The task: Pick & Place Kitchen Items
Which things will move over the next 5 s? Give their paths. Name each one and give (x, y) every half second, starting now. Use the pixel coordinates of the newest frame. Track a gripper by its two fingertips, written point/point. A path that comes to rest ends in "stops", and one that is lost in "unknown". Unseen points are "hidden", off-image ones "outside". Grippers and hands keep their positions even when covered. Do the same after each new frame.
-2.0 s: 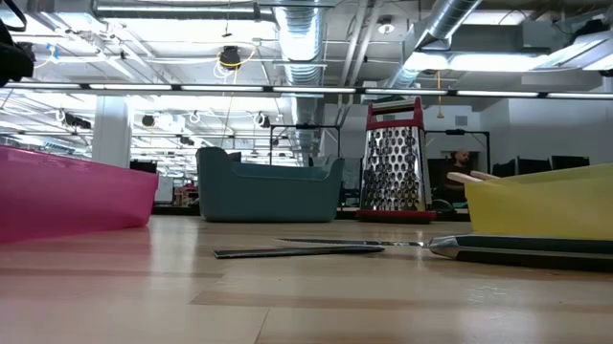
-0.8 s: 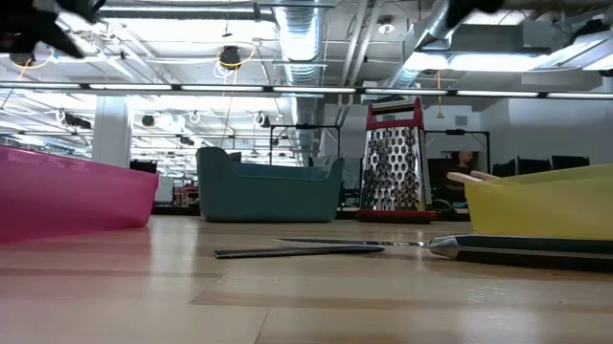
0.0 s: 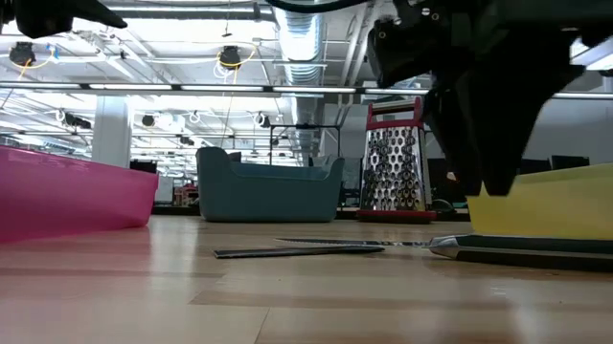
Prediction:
black-handled serrated knife: (466, 248) (485, 248) (480, 189) (476, 130) hidden hidden hidden hidden hidden hidden hidden
robot's left gripper: (126, 20)/outside (127, 18)/outside (129, 17)/outside (129, 16)/outside (134, 15)/outside (135, 15)/outside (135, 15)/outside (135, 15)/outside (135, 14)/outside (136, 14)/outside (141, 14)/outside
robot's right gripper: (490, 190)/(466, 191) (500, 254)/(464, 241) (461, 254)/(445, 247) (453, 210)/(445, 209) outside outside outside outside outside outside (282, 62)/(285, 62)

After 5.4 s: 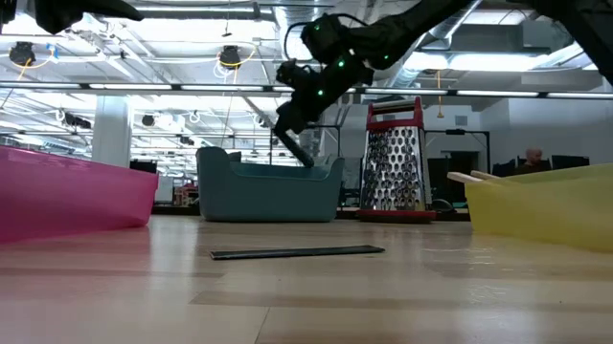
black-handled serrated knife: (280, 133) (275, 150) (275, 167) hidden hidden hidden hidden hidden hidden hidden hidden
robot's left gripper: (143, 13)/outside (145, 12)/outside (145, 12)/outside (145, 12)/outside (145, 12)/outside outside (243, 54)/(251, 17) outside outside outside outside
robot's right gripper: (276, 127)/(279, 125) (281, 148)/(283, 146) (283, 168)/(285, 165) (284, 177)/(288, 173) (283, 153)/(289, 147) outside outside outside outside outside outside

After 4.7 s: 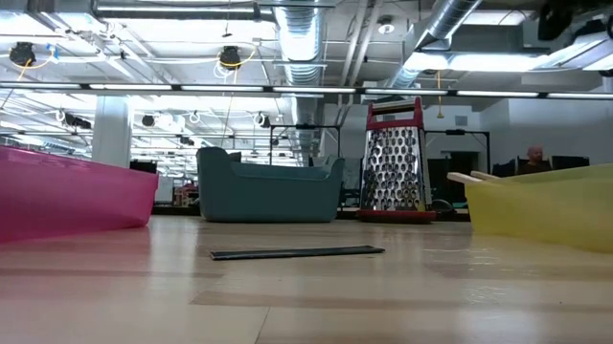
robot's left gripper: outside outside outside (142, 26)/(142, 25) (143, 37)/(142, 36) stops
robot's right gripper: outside outside (517, 9)/(516, 10) (514, 33)/(514, 33) (513, 38)/(512, 39) (511, 41)/(507, 46) stops

